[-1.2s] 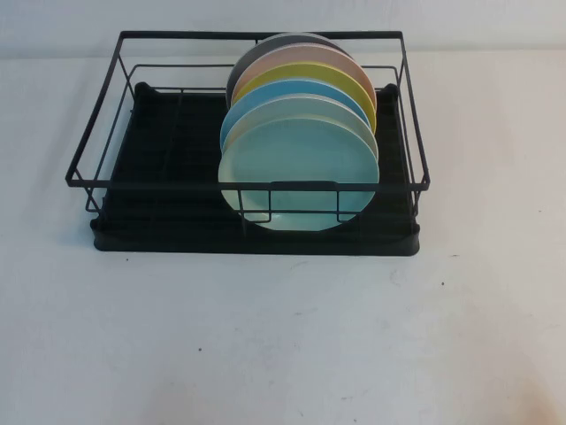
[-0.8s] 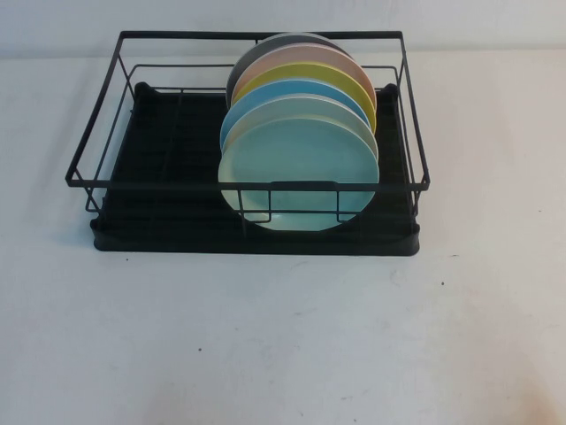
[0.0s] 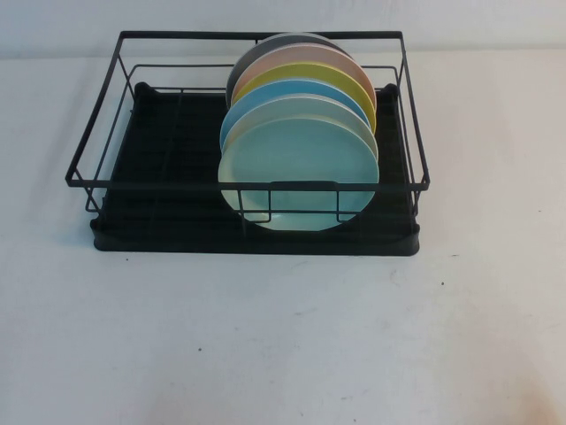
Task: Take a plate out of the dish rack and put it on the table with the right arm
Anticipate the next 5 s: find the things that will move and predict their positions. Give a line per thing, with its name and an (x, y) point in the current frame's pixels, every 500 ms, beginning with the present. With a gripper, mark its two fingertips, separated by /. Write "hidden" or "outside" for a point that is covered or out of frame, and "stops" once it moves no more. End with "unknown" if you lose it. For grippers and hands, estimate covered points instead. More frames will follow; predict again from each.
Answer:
mint green plate: (299, 174) (299, 174) (299, 174) (299, 174) (299, 174) (299, 174) (299, 174) (299, 174) (299, 174) (298, 126) (297, 66)
robot's right gripper: outside outside outside outside outside (435, 168)/(435, 168) (334, 153)/(343, 142) (342, 146)/(356, 126) (342, 143)/(356, 124) (340, 145)/(350, 130) (346, 109)/(350, 103)

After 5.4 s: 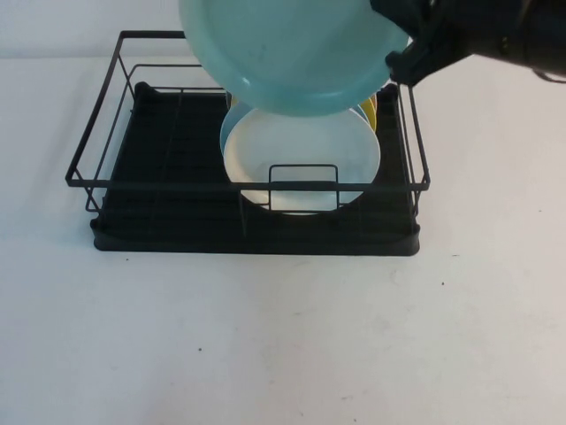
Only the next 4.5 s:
mint green plate: (296, 18) (313, 235) (306, 309) (295, 316) (289, 315) stops
robot's right gripper: outside (388, 212)/(393, 211) (370, 304)/(375, 306) (360, 307)/(378, 313) (365, 275)/(372, 276) (438, 294)/(438, 294) (528, 322)/(528, 322) outside outside outside

